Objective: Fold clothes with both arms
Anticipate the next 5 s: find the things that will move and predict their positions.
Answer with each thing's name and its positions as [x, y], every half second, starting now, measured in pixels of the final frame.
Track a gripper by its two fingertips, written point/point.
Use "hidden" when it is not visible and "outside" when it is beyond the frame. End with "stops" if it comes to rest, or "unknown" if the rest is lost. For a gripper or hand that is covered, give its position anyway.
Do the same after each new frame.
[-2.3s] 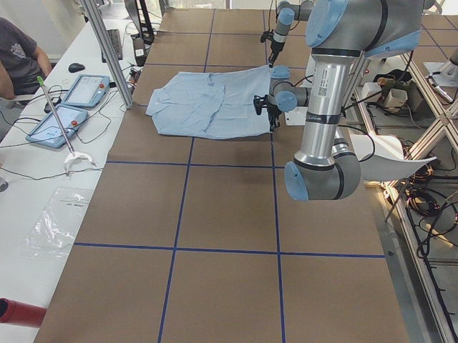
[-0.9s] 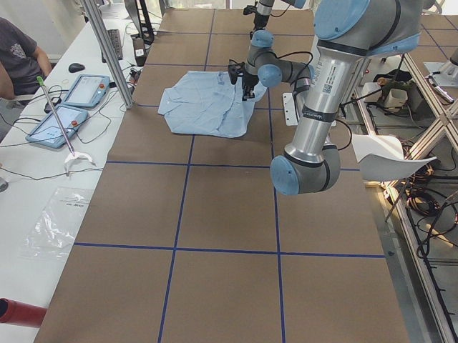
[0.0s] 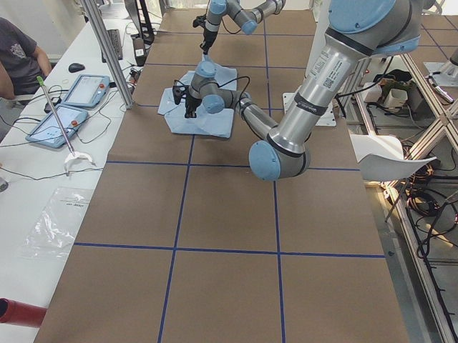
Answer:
light blue shirt: [201, 102] [200, 102] [200, 102] [199, 102] [199, 102] [199, 102] [199, 102] [199, 102] [205, 99] [211, 95] [217, 91]
robot's left gripper: [187, 117]/[187, 117] [174, 128]/[174, 128] [171, 130]/[171, 130] [170, 131]/[170, 130] [173, 136]/[173, 130] [175, 137]/[174, 131] [175, 138]/[174, 131] [175, 138]/[174, 131] [175, 138]/[174, 131] [175, 138]/[175, 131] [180, 132]/[179, 125]
robot's right gripper: [205, 53]/[205, 53] [192, 59]/[192, 59] [189, 62]/[189, 62] [189, 66]/[192, 63] [206, 63]/[213, 57] [224, 70]/[232, 65] [225, 72]/[232, 68] [225, 73]/[231, 69] [227, 72]/[228, 72] [232, 68]/[232, 68] [258, 61]/[258, 61]

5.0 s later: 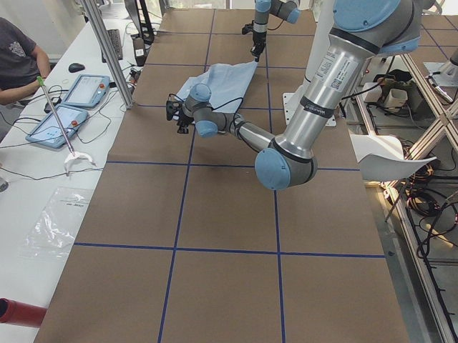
light blue shirt: [217, 91] [249, 87] [259, 86] [258, 86] [258, 86] [252, 89] [238, 96] [223, 104] [219, 106] stops
robot's left gripper: [180, 132]/[179, 125] [204, 118]/[202, 110] [239, 112]/[234, 102] [248, 116]/[243, 107] [246, 119]/[242, 112] [239, 119]/[239, 119] [205, 122]/[204, 122] [167, 122]/[167, 122] [166, 123]/[165, 114] [182, 123]/[182, 112] [185, 123]/[185, 113]
robot's right gripper: [259, 61]/[259, 61] [303, 62]/[303, 61] [285, 62]/[291, 56] [244, 57]/[254, 53] [232, 54]/[241, 50] [230, 55]/[240, 50] [230, 56]/[239, 51] [231, 58]/[240, 53] [241, 72]/[250, 67] [254, 86]/[265, 82] [252, 93]/[265, 91]

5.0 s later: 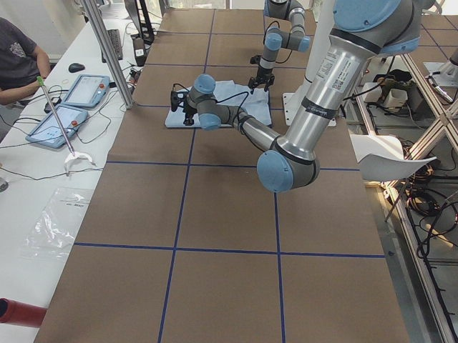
robot's left gripper: [185, 123]/[185, 113] [185, 124]/[184, 113] [184, 124]/[184, 113] [184, 124]/[184, 113] [186, 125]/[185, 114] [212, 118]/[210, 108] [256, 118]/[250, 109] [274, 126]/[267, 119] stops

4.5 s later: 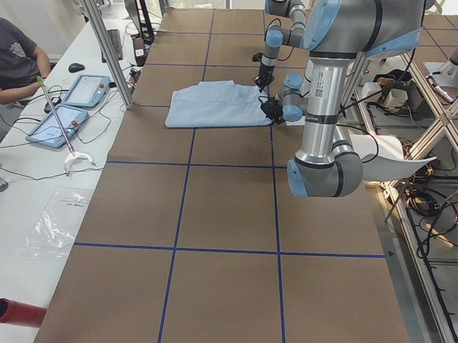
light blue shirt: [219, 106] [219, 106] [219, 105] [221, 104] [228, 102] [221, 102] [215, 103] [211, 102] stops
robot's left gripper: [273, 124]/[267, 118] [271, 125]/[266, 119] [269, 123]/[268, 121] [269, 115]/[269, 115] [270, 94]/[270, 94] [242, 88]/[242, 88] [211, 100]/[211, 100] [188, 109]/[188, 109] [177, 118]/[176, 115] [173, 125]/[171, 118] [183, 138]/[184, 129]
robot's right gripper: [260, 92]/[261, 92] [261, 91]/[261, 91] [261, 91]/[261, 91] [265, 89]/[265, 89] [272, 74]/[272, 74] [248, 68]/[248, 68] [218, 78]/[218, 78] [194, 87]/[194, 87] [187, 88]/[191, 88] [180, 79]/[192, 76] [186, 62]/[196, 57]

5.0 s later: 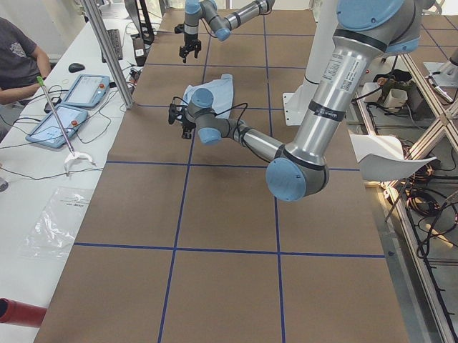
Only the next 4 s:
robot's left gripper: [183, 138]/[184, 129] [178, 169]/[184, 157] [180, 205]/[193, 186] [185, 229]/[197, 207] [191, 238]/[202, 214] [196, 237]/[206, 213] [194, 230]/[204, 206] stops
robot's right gripper: [186, 62]/[196, 57] [201, 42]/[207, 36] [216, 25]/[217, 18] [228, 15]/[228, 8] stops

